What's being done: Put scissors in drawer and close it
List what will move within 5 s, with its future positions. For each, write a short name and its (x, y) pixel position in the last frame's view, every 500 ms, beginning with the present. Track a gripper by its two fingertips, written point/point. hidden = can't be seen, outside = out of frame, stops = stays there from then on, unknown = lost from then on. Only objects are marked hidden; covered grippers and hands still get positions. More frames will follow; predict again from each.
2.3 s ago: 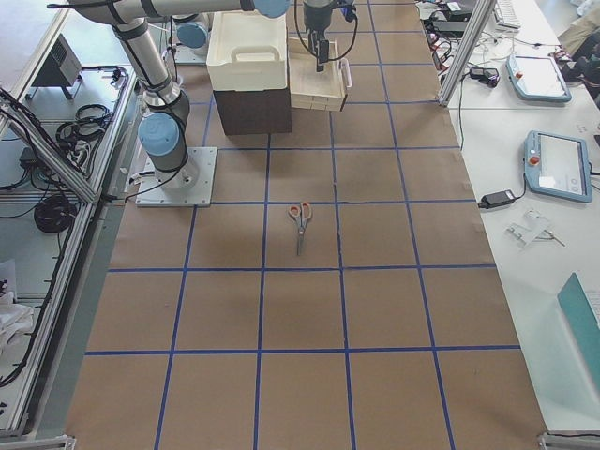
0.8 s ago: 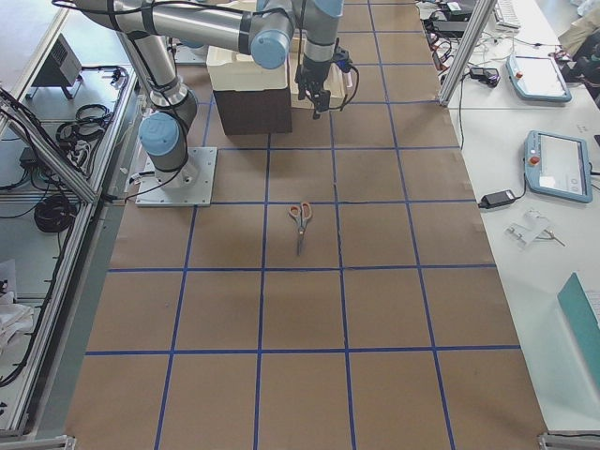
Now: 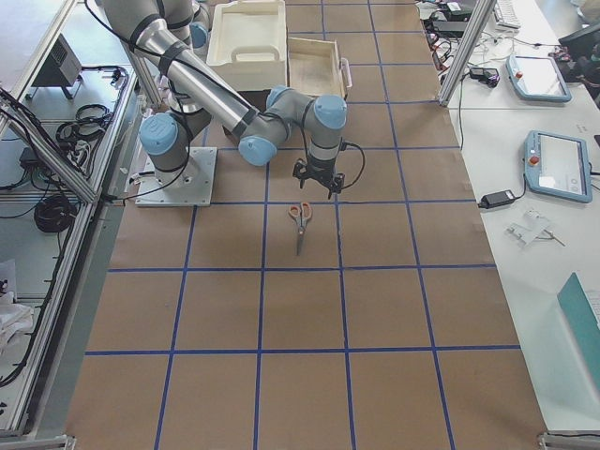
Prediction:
orange-handled scissors: (300, 223) (300, 223) (300, 223) (300, 223) (301, 223) (310, 207) (323, 183) (328, 135) (328, 92) (325, 67) (323, 60)
robot's right gripper: (304, 186)/(329, 196) (294, 215)/(320, 219) (288, 224)/(313, 224) (291, 227)/(312, 226) (298, 229)/(307, 229) (305, 228)/(314, 228) (319, 197)/(329, 196) (325, 138)/(335, 138) (321, 94)/(330, 94) (320, 73)/(328, 73) (318, 65)/(326, 65)

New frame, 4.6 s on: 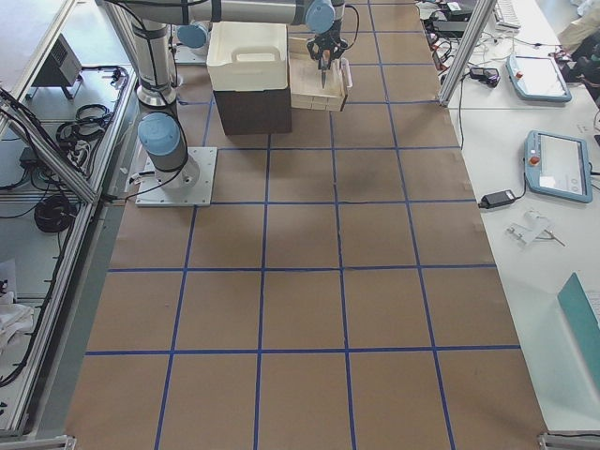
robot's left gripper: outside outside outside outside outside outside outside outside outside outside/(338, 6) (347, 17)/(350, 30)
robot's right gripper: (320, 70)/(328, 70) (317, 64)/(325, 64) (316, 65)/(324, 65) (316, 66)/(324, 66) (310, 64)/(332, 63) (317, 56)/(342, 55) (326, 52)/(352, 54) (324, 49)/(343, 60) (319, 45)/(325, 61) (317, 43)/(320, 60) (316, 41)/(319, 59)

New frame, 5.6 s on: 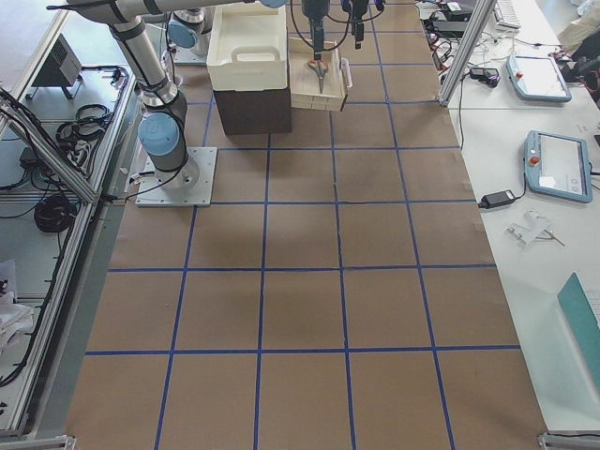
robot's left gripper: (352, 39)/(355, 52) (351, 54)/(355, 68) (347, 63)/(353, 77) (344, 64)/(350, 79) (341, 65)/(348, 79) (338, 62)/(345, 76) (338, 60)/(345, 74) (337, 59)/(345, 73) (336, 56)/(344, 70) (333, 53)/(341, 68) (331, 53)/(339, 67)

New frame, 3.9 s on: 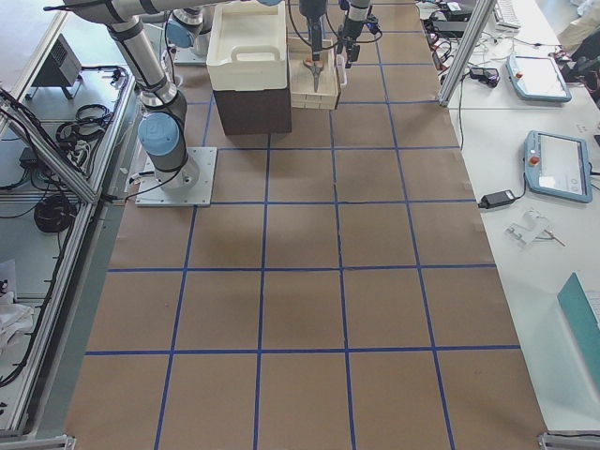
orange-handled scissors: (315, 72) (314, 71) (313, 71) (312, 70) (312, 70) (310, 70) (306, 70) (303, 70) (298, 70) (292, 70) hidden
wooden drawer with white handle: (311, 73) (310, 73) (309, 72) (308, 72) (308, 72) (306, 72) (302, 72) (298, 72) (293, 72) (288, 72) (283, 72)
robot's left gripper: (336, 56)/(344, 71) (334, 54)/(342, 68) (331, 53)/(339, 67) (335, 54)/(343, 68) (336, 59)/(344, 73) (331, 58)/(338, 73) (328, 56)/(335, 71) (324, 54)/(332, 68) (320, 53)/(327, 68) (315, 52)/(321, 68) (308, 50)/(314, 67)

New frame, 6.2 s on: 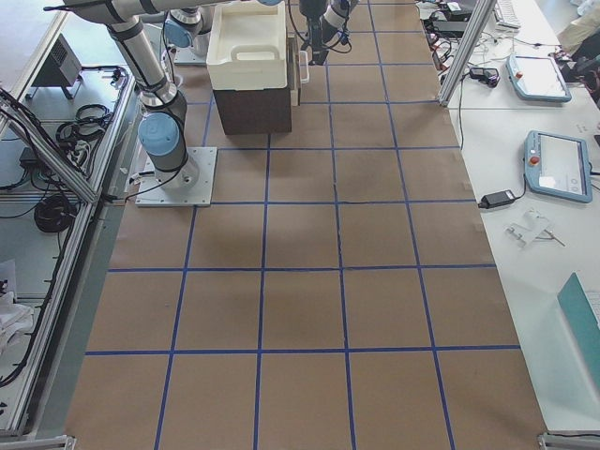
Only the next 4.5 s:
robot's left gripper: (300, 51)/(306, 68) (297, 50)/(303, 67) (296, 51)/(301, 68) (294, 50)/(299, 68) (293, 49)/(298, 66) (303, 44)/(310, 60) (330, 17)/(335, 29) outside outside outside

